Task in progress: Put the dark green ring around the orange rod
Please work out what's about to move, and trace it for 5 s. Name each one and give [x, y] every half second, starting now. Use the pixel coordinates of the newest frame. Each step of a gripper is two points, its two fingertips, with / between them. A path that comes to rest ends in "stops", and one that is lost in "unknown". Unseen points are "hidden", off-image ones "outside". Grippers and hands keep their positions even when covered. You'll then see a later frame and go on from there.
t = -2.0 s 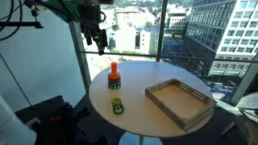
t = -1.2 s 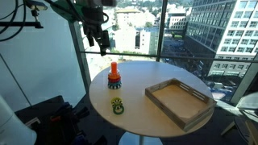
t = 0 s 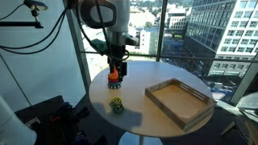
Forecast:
gripper: [119, 82]/[112, 73] [119, 84]/[112, 76] [118, 93]/[112, 83] [119, 105]/[115, 93] [120, 114]/[117, 101] [119, 117]/[116, 105] [120, 116]/[116, 103] [119, 116]/[116, 104] [119, 118]/[116, 105] [119, 116]/[117, 107] [120, 112]/[118, 103]

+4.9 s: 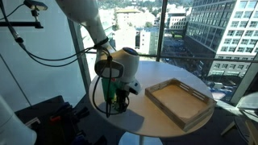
dark green ring: [119, 107] [120, 97] [117, 82] [113, 68] [110, 59] [109, 57] [110, 57] [110, 57] [110, 56] [111, 57] [112, 58]
gripper: [120, 113]/[117, 104] [120, 103]/[118, 94] [120, 86]/[116, 79] [116, 72]/[111, 66] [112, 63]/[107, 59] [112, 61]/[106, 57] [112, 61]/[106, 57] [112, 61]/[106, 57] [112, 60]/[106, 57] [114, 59]/[108, 58] [115, 62]/[109, 60]

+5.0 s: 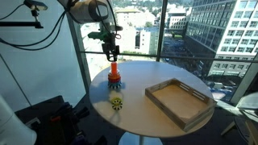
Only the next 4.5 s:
dark green ring: [112, 58] [112, 60] [113, 61] [114, 62] [114, 62] [115, 63] [115, 68] [115, 71] stops
gripper: [115, 62]/[109, 60] [115, 63]/[109, 61] [116, 64]/[110, 63] [117, 64]/[111, 63] [118, 64]/[112, 63] [118, 64]/[111, 63] [118, 66]/[112, 65] [118, 65]/[110, 64] [112, 62]/[104, 60] [112, 55]/[104, 53]

